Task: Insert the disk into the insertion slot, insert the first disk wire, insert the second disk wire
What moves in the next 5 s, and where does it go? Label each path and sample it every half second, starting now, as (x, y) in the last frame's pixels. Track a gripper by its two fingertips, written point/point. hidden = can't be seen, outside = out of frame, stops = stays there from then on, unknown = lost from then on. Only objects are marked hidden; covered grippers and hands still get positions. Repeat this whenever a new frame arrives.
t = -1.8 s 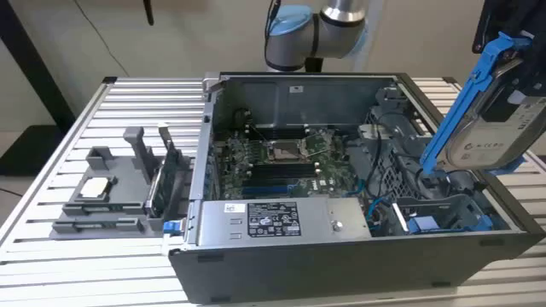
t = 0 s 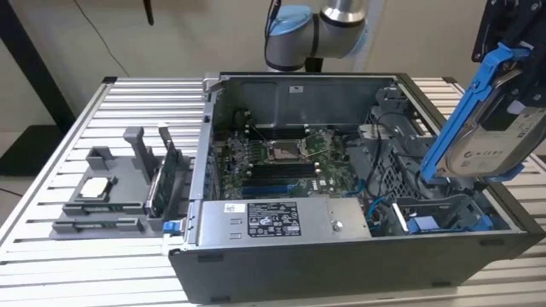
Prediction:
hard disk in blue caddy: (503, 119) (502, 126) (500, 133) (499, 139) (497, 143) (495, 148) (492, 153) (488, 158) (485, 160) (484, 162) (483, 164)
gripper: (476, 113)/(490, 127) (476, 119)/(490, 133) (475, 126)/(489, 140) (474, 131)/(487, 146) (472, 135)/(486, 150) (470, 139)/(484, 154) (467, 144)/(480, 158) (463, 149)/(476, 164) (460, 154)/(471, 168) stops

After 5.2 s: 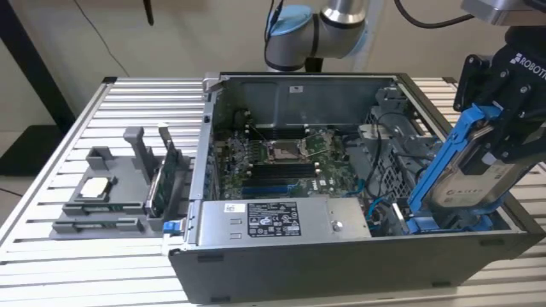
hard disk in blue caddy: (482, 165) (479, 167) (476, 170) (472, 170) (469, 169) (468, 171) (466, 175) (463, 178) (460, 183) (457, 187) (456, 188)
gripper: (458, 156)/(470, 170) (457, 157)/(469, 172) (454, 160)/(465, 175) (450, 160)/(460, 174) (448, 159)/(459, 173) (447, 161)/(457, 175) (445, 163)/(455, 178) (442, 167)/(451, 181) (439, 172)/(448, 186) (436, 176)/(445, 190) (435, 177)/(444, 191)

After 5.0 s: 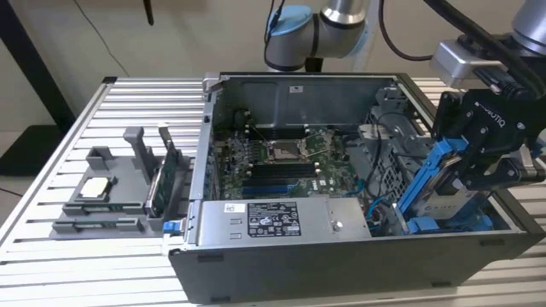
hard disk in blue caddy: (456, 188) (447, 200) (437, 213) (427, 228) stops
gripper: (435, 177)/(444, 191) (435, 177)/(444, 191) (433, 172)/(448, 195) (436, 168)/(451, 191) (436, 166)/(451, 189) (440, 165)/(456, 188) (443, 162)/(458, 185) (440, 156)/(454, 178) (437, 154)/(451, 175) (433, 152)/(446, 173) (432, 150)/(442, 169)

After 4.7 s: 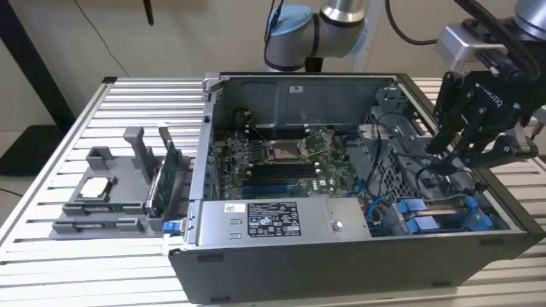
gripper: (432, 151)/(445, 172) (432, 151)/(441, 167) (435, 151)/(443, 168) (435, 154)/(443, 169) (435, 157)/(441, 168) (436, 158)/(440, 167) (436, 160)/(439, 165) (435, 159)/(439, 166) (431, 157)/(436, 167) stops

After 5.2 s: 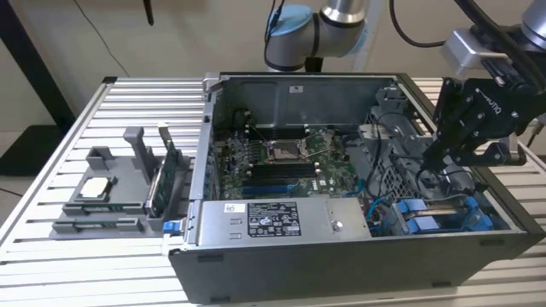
gripper: (429, 157)/(434, 167) (430, 159)/(433, 164) (430, 159)/(432, 165) (430, 159)/(432, 165) (430, 160)/(433, 165) (433, 162)/(436, 168) (436, 165)/(439, 171) (438, 168)/(441, 173) stops

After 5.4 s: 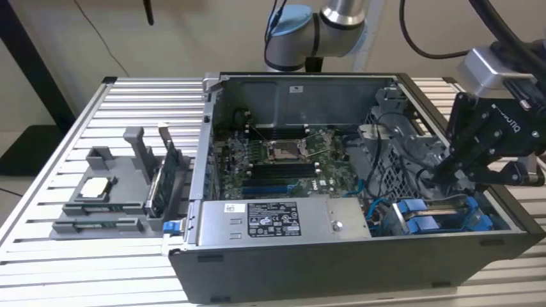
gripper: (442, 173)/(445, 179) (445, 178)/(448, 184) (446, 182)/(449, 188) (447, 185)/(450, 191) (447, 191)/(450, 197) (443, 190)/(446, 196) (441, 190)/(444, 196) (441, 191)/(444, 196) (443, 191)/(446, 197) (447, 192)/(450, 198) (452, 193)/(455, 199)

